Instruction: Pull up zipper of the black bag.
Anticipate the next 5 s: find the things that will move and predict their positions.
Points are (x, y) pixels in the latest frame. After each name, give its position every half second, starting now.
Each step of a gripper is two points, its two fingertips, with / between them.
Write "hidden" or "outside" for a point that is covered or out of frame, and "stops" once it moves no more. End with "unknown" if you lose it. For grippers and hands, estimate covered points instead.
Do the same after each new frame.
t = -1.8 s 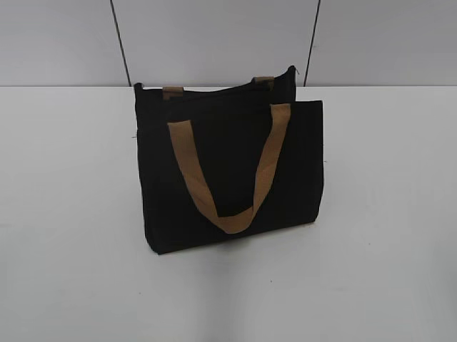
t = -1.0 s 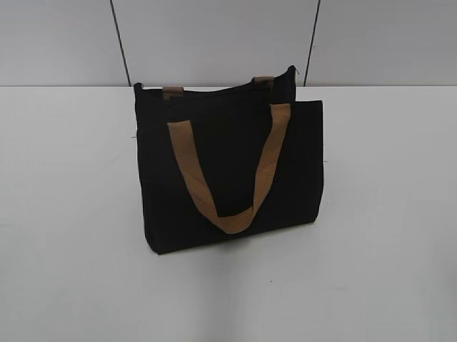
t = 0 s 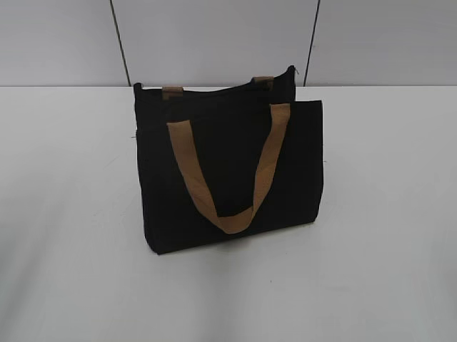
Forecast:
robot's left gripper: outside outside (67, 153)/(92, 160) (104, 166)/(126, 173) (133, 183)/(152, 192) (128, 173)/(151, 183) (133, 183)/(153, 191) (138, 178)/(157, 187) (140, 175)/(159, 184) (151, 176)/(161, 181) (143, 156)/(144, 156)

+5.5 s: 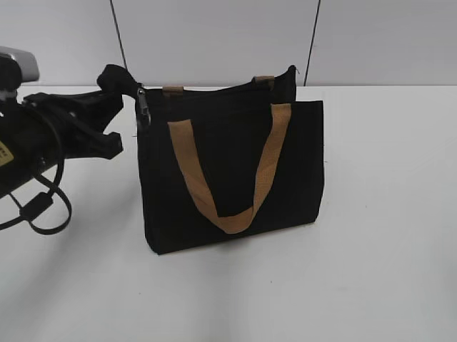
metal zipper pull with ring: (144, 107) (146, 106) (147, 105) (149, 102) (150, 97) (150, 93) (149, 95) (148, 99) (155, 106) (171, 101) (202, 96)
robot's left gripper: (114, 98)/(116, 99) (105, 84)/(106, 84) (102, 74)/(103, 74) (101, 50)/(102, 50) (101, 50)/(102, 50) (99, 40)/(100, 40) (99, 40)/(100, 40) (101, 47)/(102, 47) (76, 95)/(77, 96) (71, 112)/(72, 112) (71, 115)/(72, 115)
robot's right gripper: outside outside (434, 206)/(451, 184) (250, 119)/(263, 99) (163, 107)/(176, 90) (154, 115)/(164, 105) (148, 105)/(159, 98) (156, 104)/(156, 104) (170, 108)/(170, 108) (177, 106)/(177, 106) (217, 87)/(217, 87)

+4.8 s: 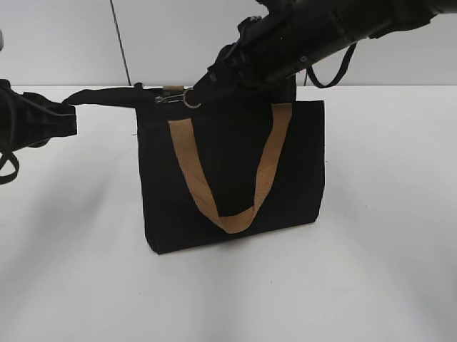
metal zipper pull with ring: (179, 98) (226, 94) (273, 89) (291, 88) (276, 95) stops
robot's left gripper: (71, 115)/(72, 115) (71, 118)/(72, 119) (71, 125)/(72, 125) (70, 130)/(71, 130) (46, 180)/(74, 181) (5, 176)/(37, 177) outside outside stops
robot's right gripper: (200, 93)/(200, 93) (244, 88)/(244, 88) (297, 87)/(297, 87) (310, 87)/(311, 87) (313, 70)/(334, 70) (348, 102)/(372, 98) (456, 149)/outside outside stops

